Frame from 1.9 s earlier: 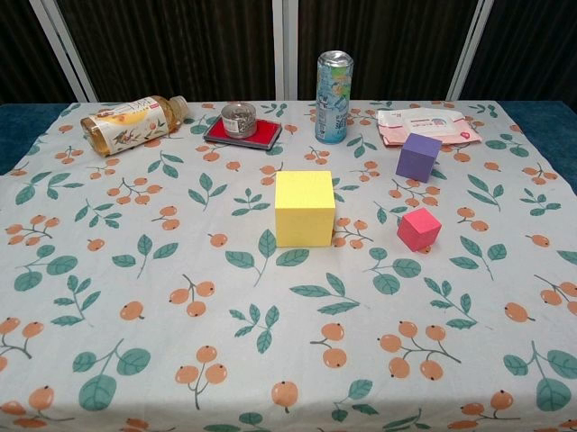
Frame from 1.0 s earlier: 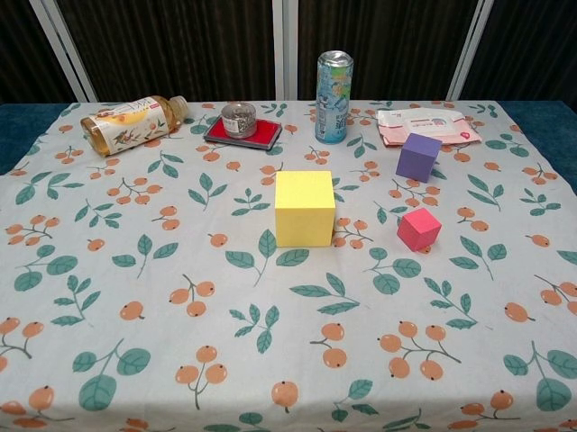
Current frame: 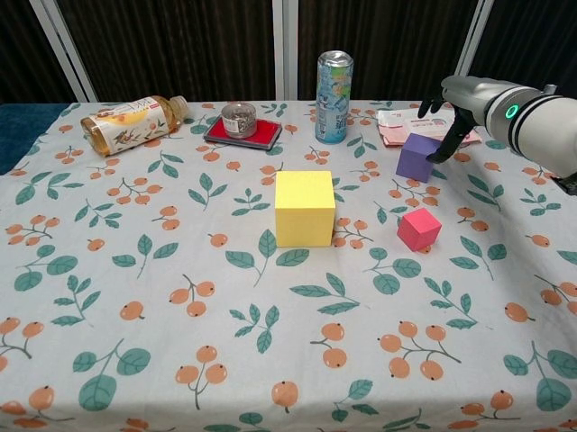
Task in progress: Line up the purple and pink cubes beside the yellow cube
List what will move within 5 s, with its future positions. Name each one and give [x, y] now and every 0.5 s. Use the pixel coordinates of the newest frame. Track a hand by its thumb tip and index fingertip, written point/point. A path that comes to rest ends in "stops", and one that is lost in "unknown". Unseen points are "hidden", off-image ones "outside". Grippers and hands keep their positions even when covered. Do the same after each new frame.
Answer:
purple cube: [419, 158] [419, 158] [413, 155] [398, 149] [368, 185] [354, 205] [352, 207] stops
silver and black robot hand: [428, 158]/[420, 116] [426, 166]/[420, 132] [418, 163]/[412, 134] [408, 157]/[391, 125] [379, 194]/[358, 161] [366, 214]/[343, 180] [364, 216]/[341, 183] [363, 217]/[342, 183] [366, 218]/[342, 181] [377, 209]/[345, 160] [393, 193]/[364, 139]

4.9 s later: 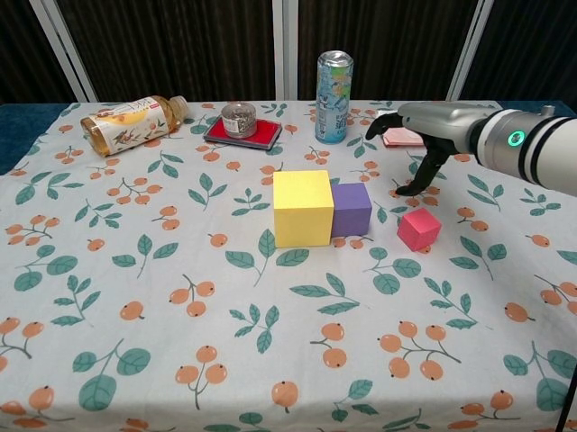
pink cube: [419, 229] [419, 229] [419, 229] [419, 229] [419, 229] [420, 229] [401, 214] [387, 203] [383, 207] [379, 210] [379, 211]
silver and black robot hand: [397, 192]/[368, 138] [380, 197]/[351, 143] [378, 201]/[348, 148] [434, 211]/[396, 164] [442, 244]/[399, 203] [429, 237]/[409, 212] [408, 221]/[393, 197] [391, 210]/[381, 186] [385, 214]/[376, 190] [382, 216]/[371, 192] [398, 211]/[380, 180]

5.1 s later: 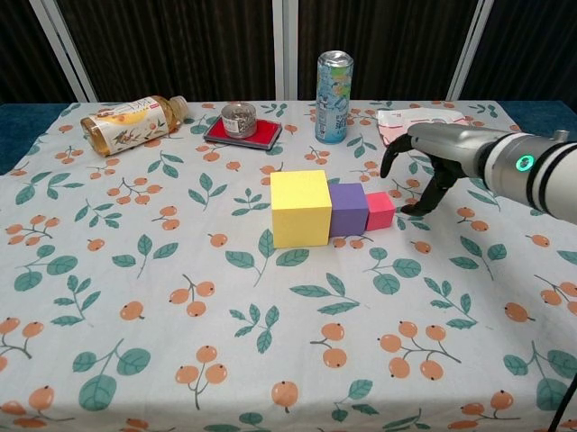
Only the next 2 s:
silver and black robot hand: [402, 210]/[383, 176] [422, 239]/[400, 206] [409, 244]/[390, 209] [447, 202]/[423, 161] outside

